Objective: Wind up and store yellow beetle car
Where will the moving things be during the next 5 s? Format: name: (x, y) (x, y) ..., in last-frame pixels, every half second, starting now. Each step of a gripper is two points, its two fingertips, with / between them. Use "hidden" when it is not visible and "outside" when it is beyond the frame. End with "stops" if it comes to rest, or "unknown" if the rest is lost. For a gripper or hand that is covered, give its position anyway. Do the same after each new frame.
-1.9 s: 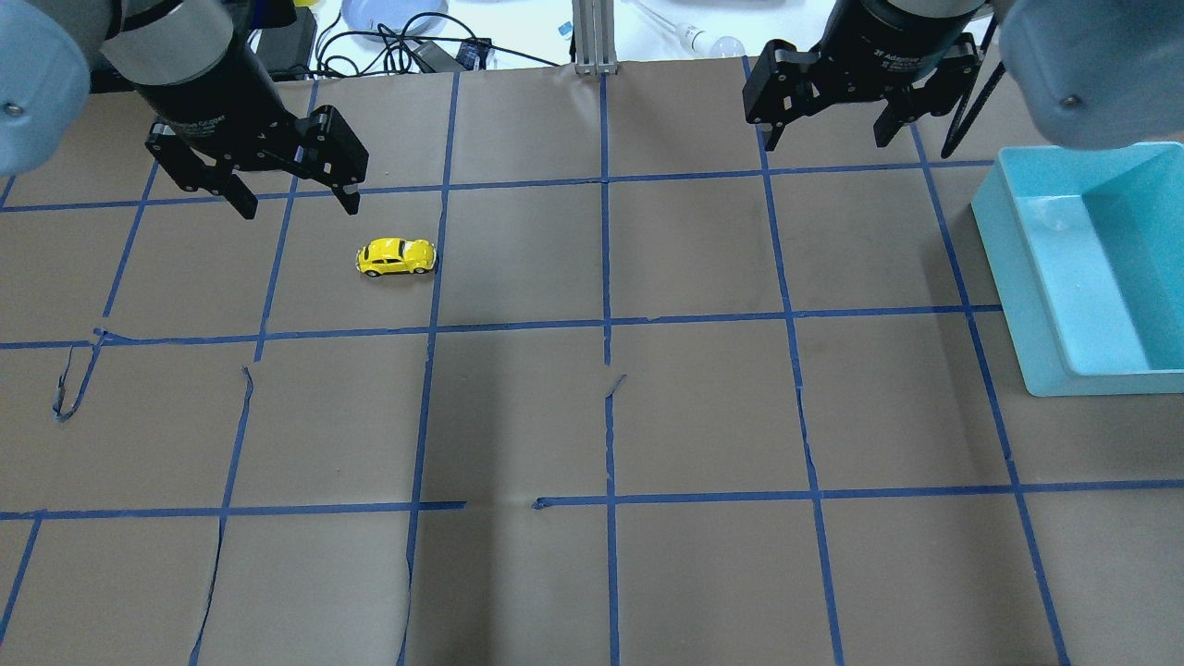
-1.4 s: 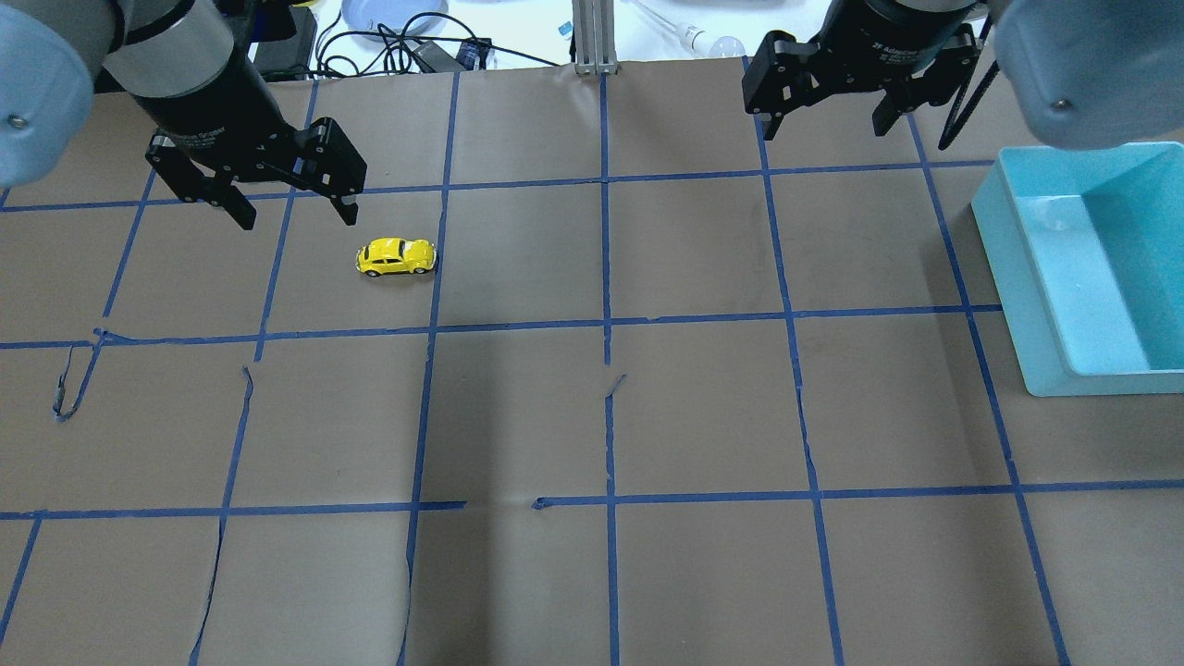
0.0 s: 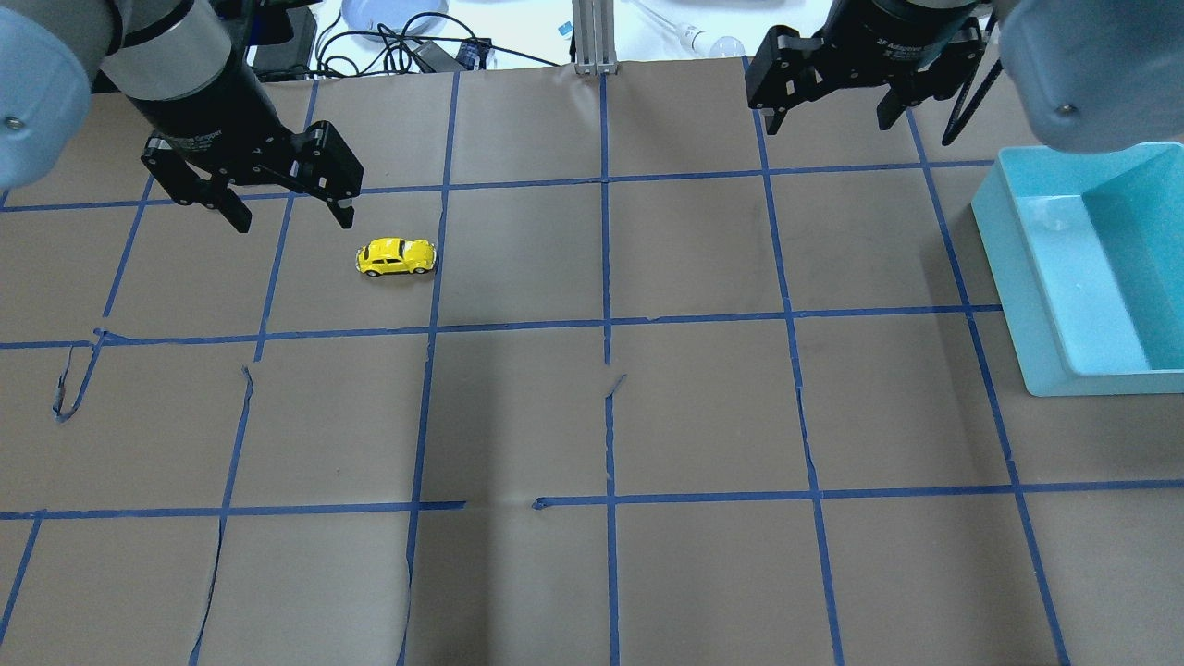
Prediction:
robot's left gripper: (252, 226)/(346, 220) (251, 225)/(345, 219) (253, 224)/(346, 217) (249, 208)/(340, 197) (250, 206)/(332, 163) (282, 235)/(331, 173) (328, 237)/(354, 178) (361, 263)/(377, 209) (379, 281)/(392, 231) (385, 285)/(395, 240) (394, 264)/(399, 241)

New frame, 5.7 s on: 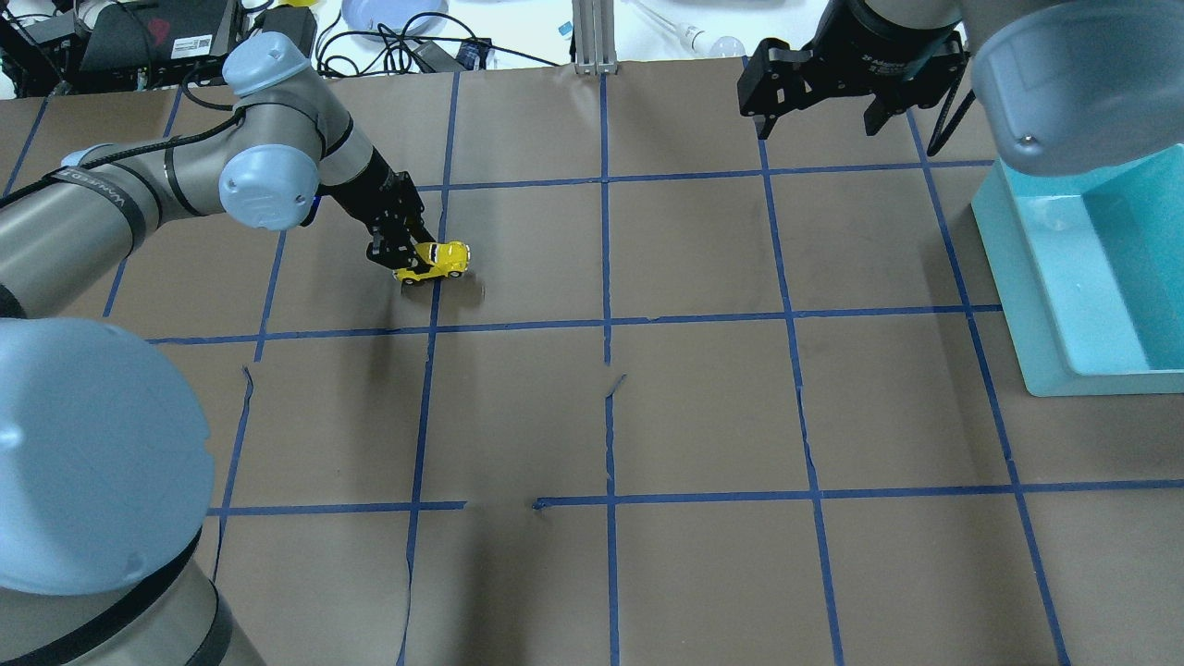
yellow beetle toy car: (431, 263) (413, 266) (395, 270) (376, 274) (361, 272) (351, 272) (345, 272) (380, 270) (507, 273) (669, 277) (773, 278)
robot's left gripper: (425, 269)/(429, 246) (423, 271)/(428, 249) (394, 276)/(400, 254) (371, 280)/(378, 258) (360, 277)/(367, 255) (341, 279)/(349, 258) (340, 282)/(347, 261) (336, 280)/(344, 247) (324, 254)/(335, 217) (270, 205)/(312, 156) (284, 187)/(357, 149)
robot's right gripper: (765, 130)/(864, 127) (766, 128)/(864, 125) (765, 129)/(864, 125) (765, 129)/(864, 125) (766, 130)/(864, 125) (768, 131)/(867, 126) (776, 142)/(876, 136) (783, 166)/(885, 160) stops

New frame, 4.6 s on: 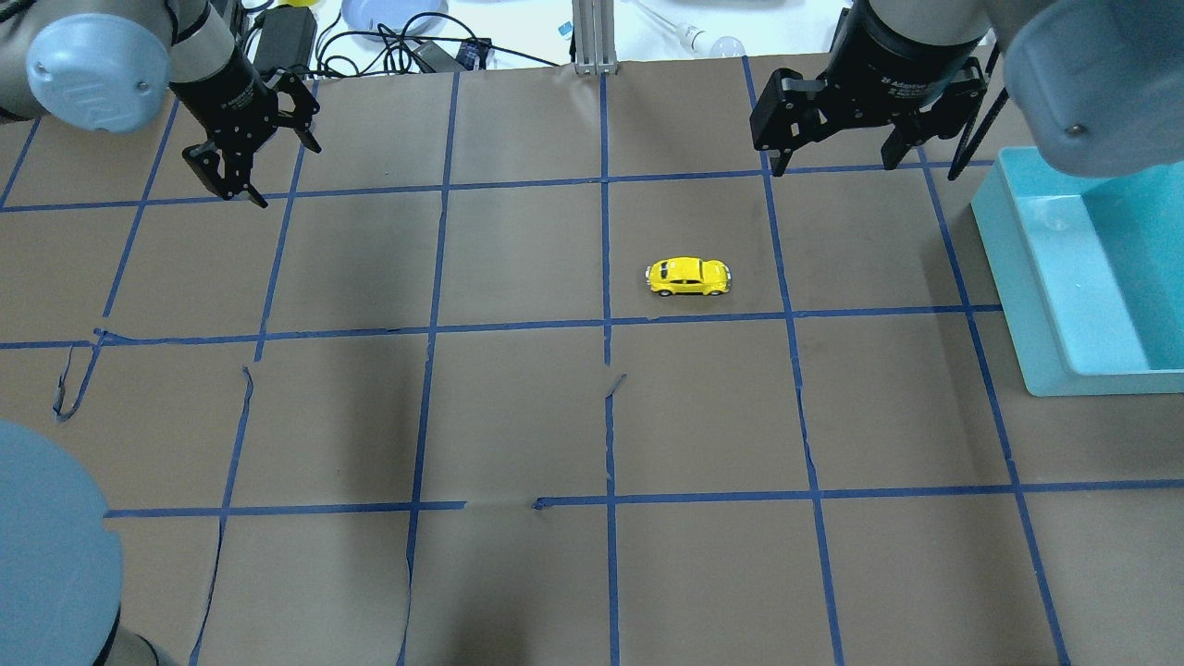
yellow beetle toy car: (688, 278) (784, 278) (807, 278) stops
robot's left gripper: (266, 203)/(313, 152) (290, 188)/(366, 152) (300, 199)/(384, 169) (246, 188)/(336, 178) (243, 198)/(333, 187) (242, 201)/(333, 191) (244, 202)/(334, 192) (244, 203)/(335, 192) (250, 204)/(339, 194) (247, 209)/(339, 199) (244, 223)/(337, 214)
robot's right gripper: (779, 167)/(881, 162) (775, 169)/(876, 164) (768, 192)/(863, 189) (756, 226)/(844, 222) (752, 239)/(838, 234) (748, 247)/(825, 227) (755, 286)/(802, 239) (778, 308)/(790, 251) (812, 284)/(807, 226) (809, 289)/(801, 234) (808, 289)/(802, 245)

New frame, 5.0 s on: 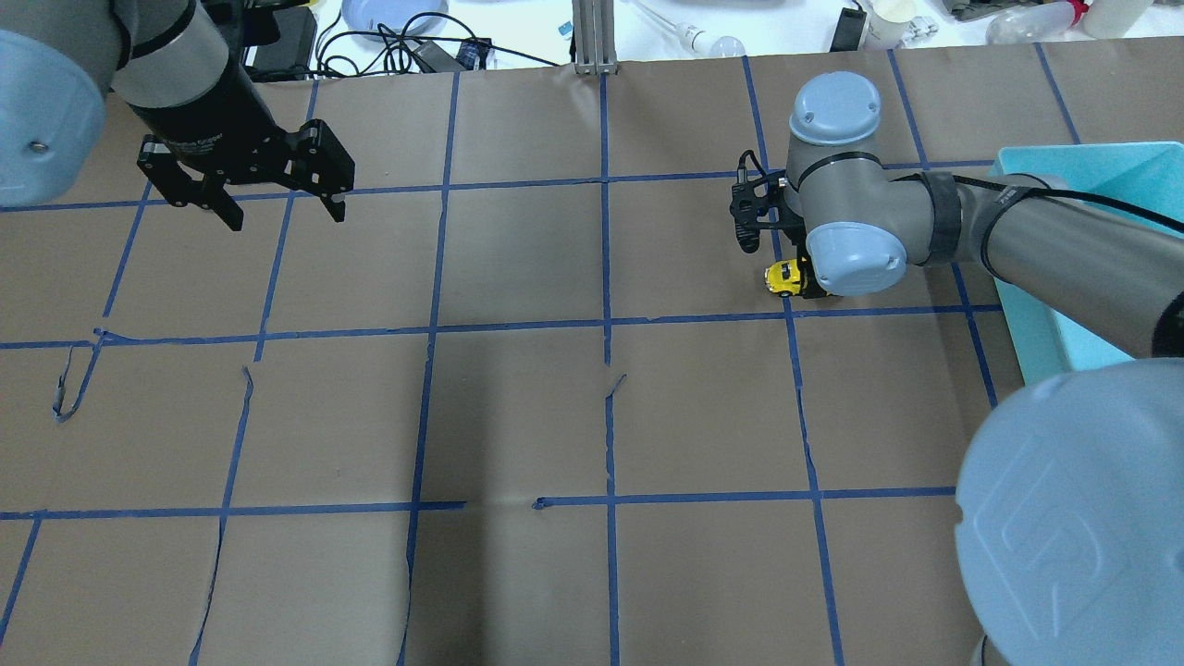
yellow beetle toy car: (807, 278) (839, 248) (872, 219) (928, 194) (1054, 190) (1098, 226) (1099, 259) (1092, 271) (1085, 284) stops
robot's left gripper: (244, 223)/(337, 213) (243, 225)/(337, 215) (242, 226)/(336, 216) (242, 226)/(335, 216) (243, 232)/(336, 222) (245, 241)/(338, 231) stops
robot's right gripper: (808, 290)/(802, 244) (808, 279)/(804, 254) (825, 241)/(822, 215) (927, 198)/(923, 172) (1067, 196)/(1057, 169) (1127, 235)/(1114, 209) (1097, 274)/(1086, 250) (1086, 289)/(1075, 265) (1097, 294)/(1075, 248) (1136, 265)/(1116, 205) (1177, 231)/(1168, 161)

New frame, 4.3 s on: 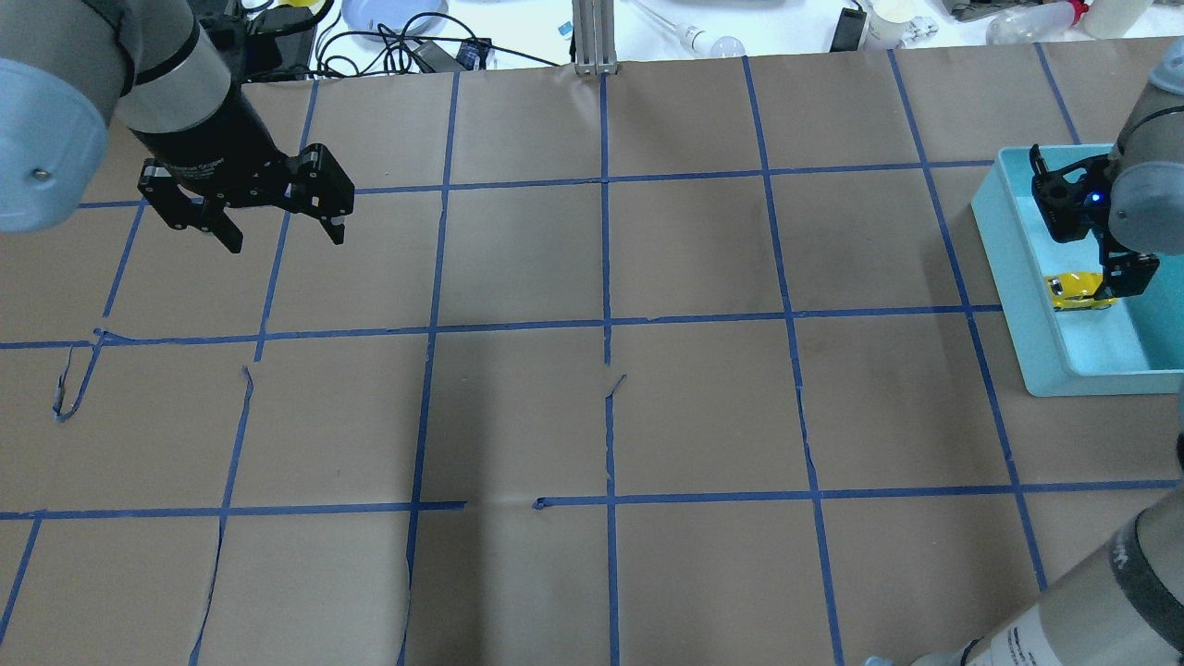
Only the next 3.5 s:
robot's right gripper: (1115, 281)/(1091, 225) (1158, 247)/(1142, 182) outside (1057, 215)/(1104, 152) (854, 217)/(940, 176) (807, 184)/(904, 166) (813, 143)/(912, 130) (812, 147)/(913, 140)

